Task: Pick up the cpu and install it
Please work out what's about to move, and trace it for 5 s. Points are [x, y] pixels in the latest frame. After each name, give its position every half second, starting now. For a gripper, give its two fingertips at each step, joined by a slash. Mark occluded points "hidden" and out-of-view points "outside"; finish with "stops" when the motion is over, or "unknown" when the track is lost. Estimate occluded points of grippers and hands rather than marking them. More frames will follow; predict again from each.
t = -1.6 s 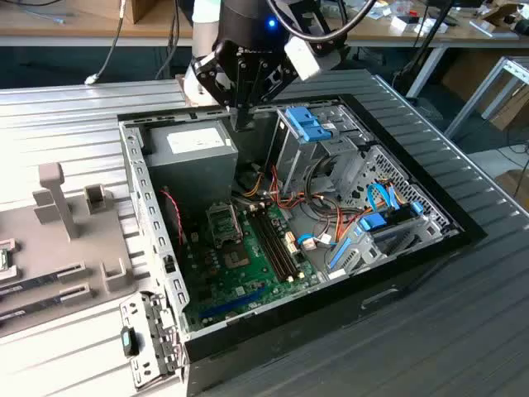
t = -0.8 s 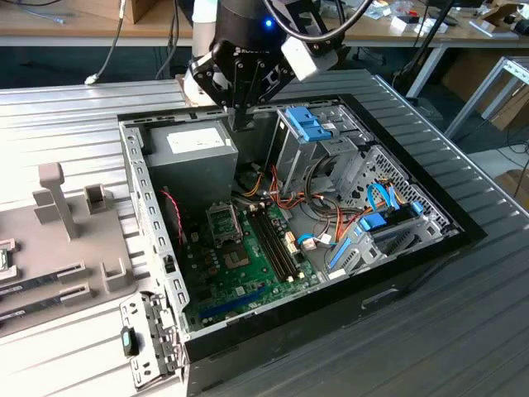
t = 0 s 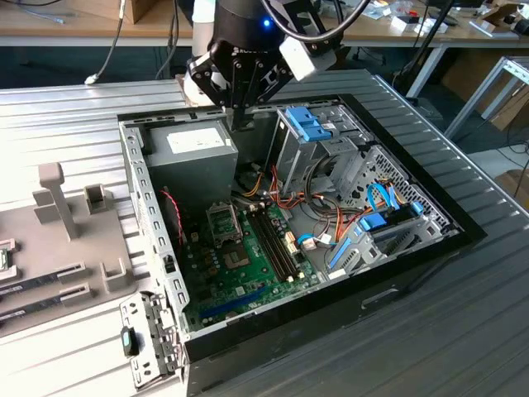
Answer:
gripper: [235, 125]/[234, 125] [234, 125]/[233, 125] [232, 125]/[232, 125] [232, 125]/[231, 125] [231, 125]/[231, 125] [230, 126]/[230, 126] [229, 127]/[228, 127] [227, 127]/[226, 127] stops

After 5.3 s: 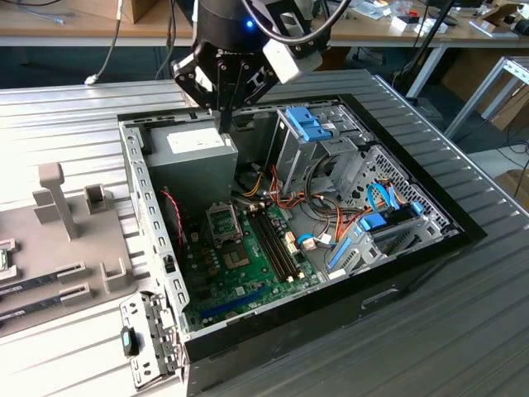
gripper: [222, 128]/[222, 128] [221, 128]/[220, 128] [220, 128]/[219, 128] [219, 128]/[218, 128] [217, 128]/[217, 128] [216, 128]/[215, 128] [215, 128]/[214, 129] [213, 129]/[213, 129] [212, 129]/[212, 129] stops

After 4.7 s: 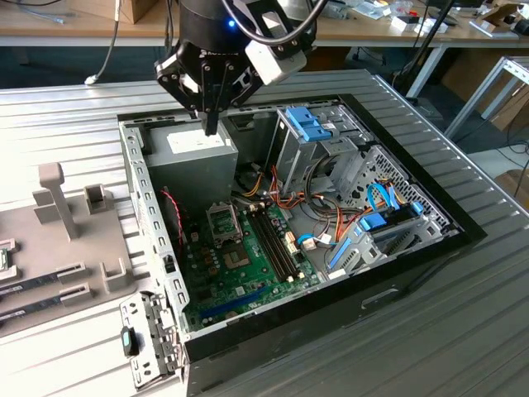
gripper: [210, 129]/[209, 129] [208, 129]/[208, 129] [207, 129]/[206, 130] [205, 130]/[205, 130] [203, 130]/[203, 130] [202, 130]/[201, 130] [200, 130]/[199, 130] [197, 131]/[197, 131] [195, 131]/[195, 131] stops

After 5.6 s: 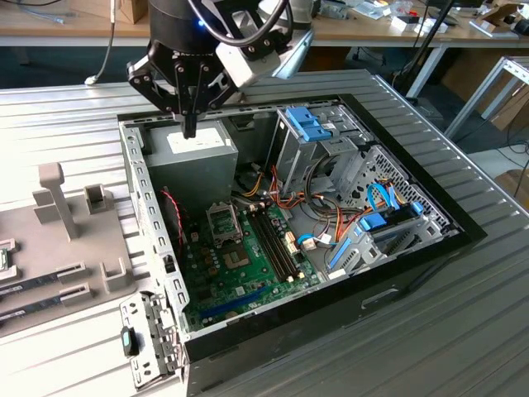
gripper: [189, 132]/[188, 132] [186, 132]/[186, 132] [184, 132]/[184, 132] [182, 133]/[182, 133] [181, 133]/[180, 133] [178, 133]/[178, 133] [175, 133]/[175, 133] [173, 134]/[173, 134] [170, 134]/[170, 134] [168, 134]/[168, 134] [166, 135]/[165, 135]

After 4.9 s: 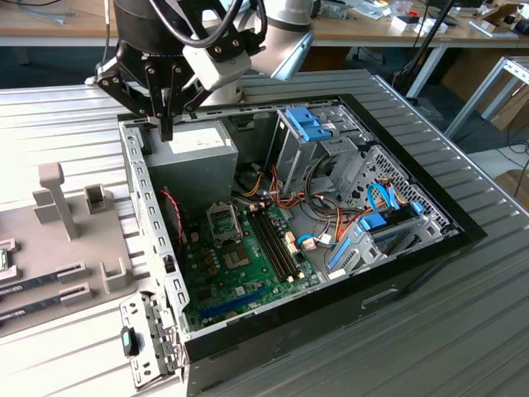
gripper: [166, 135]/[165, 135] [164, 135]/[163, 135] [161, 135]/[161, 135] [159, 136]/[158, 136] [157, 136]/[156, 136] [154, 136]/[154, 136] [152, 136]/[151, 136] [147, 137]/[147, 137] [145, 137]/[145, 137] stops

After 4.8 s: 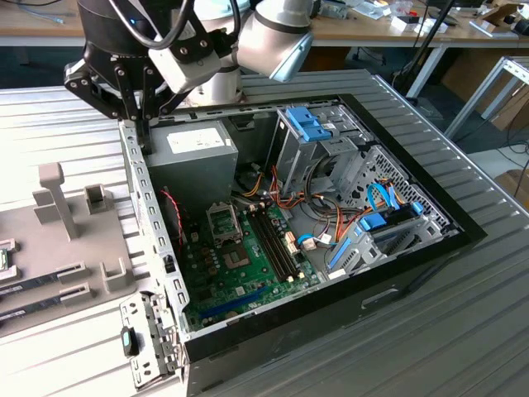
gripper: [143, 138]/[142, 138] [142, 138]/[141, 138] [141, 138]/[141, 138] [141, 138]/[140, 138] [140, 138]/[139, 138] [138, 138]/[138, 138] [137, 138]/[136, 139] [134, 139]/[134, 139] [133, 139]/[132, 139] [131, 139]/[131, 139] [129, 139]/[128, 140]

